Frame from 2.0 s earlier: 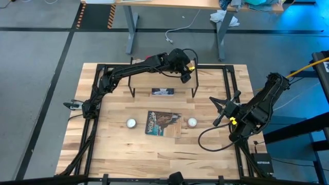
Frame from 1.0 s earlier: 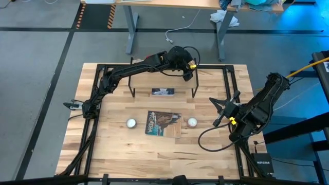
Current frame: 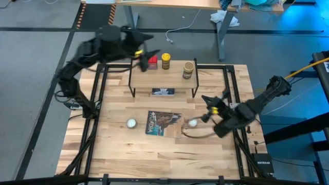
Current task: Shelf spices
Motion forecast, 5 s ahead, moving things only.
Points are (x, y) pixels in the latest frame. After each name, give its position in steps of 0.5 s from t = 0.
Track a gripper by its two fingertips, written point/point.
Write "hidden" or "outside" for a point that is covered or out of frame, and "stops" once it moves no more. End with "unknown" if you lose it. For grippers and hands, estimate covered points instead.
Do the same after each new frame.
tan-lidded spice jar: (188, 70) (188, 70) (188, 70) (188, 70) (188, 70) (188, 70) (188, 70) (188, 67) (188, 64) stops
robot's left gripper: (155, 37)/(161, 50) (153, 69)/(158, 81) (148, 96)/(152, 104) (145, 105)/(148, 114) (144, 105)/(146, 114) (144, 101)/(146, 110) stops
robot's right gripper: (202, 97)/(202, 97) (180, 96)/(180, 96) (177, 86)/(177, 86) (173, 83)/(173, 83) (184, 79)/(184, 79) (187, 82)/(187, 82) (187, 80)/(187, 80) (187, 75)/(187, 75) (187, 71)/(188, 71) (187, 70)/(188, 70) (170, 66)/(170, 66)

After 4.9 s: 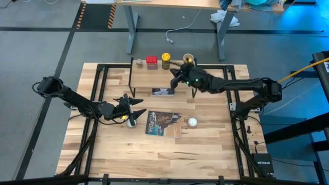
robot's left gripper: (144, 101)/(146, 110) (144, 100)/(147, 109) (144, 100)/(147, 109) (144, 100)/(147, 109) (144, 100)/(147, 109) (144, 100)/(147, 109) (144, 100)/(147, 109) (144, 100)/(147, 109) (144, 101)/(147, 110) (138, 100)/(141, 109) (123, 94)/(126, 105)
robot's right gripper: (172, 70)/(172, 70) (169, 52)/(169, 52) (162, 50)/(162, 49) (164, 52)/(164, 52) (166, 54)/(166, 53) (168, 54)/(168, 54) (170, 55)/(170, 54) (165, 55)/(165, 55) (156, 56)/(156, 55) (175, 93)/(176, 92) (207, 109)/(208, 109)

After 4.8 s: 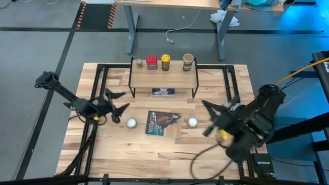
robot's left gripper: (127, 94)/(131, 105) (122, 95)/(125, 106) (123, 95)/(126, 105) (124, 94)/(127, 103) (124, 94)/(128, 103) (125, 95)/(128, 104) (125, 96)/(128, 106) (121, 92)/(124, 102) (121, 93)/(124, 102) (125, 96)/(127, 105) (125, 94)/(127, 104)
robot's right gripper: (199, 100)/(199, 99) (211, 114)/(211, 114) (210, 111)/(210, 111) (209, 114)/(209, 114) (194, 97)/(194, 97) (183, 73)/(183, 73) (206, 90)/(206, 90) (209, 96)/(209, 96) (205, 98)/(205, 98) stops

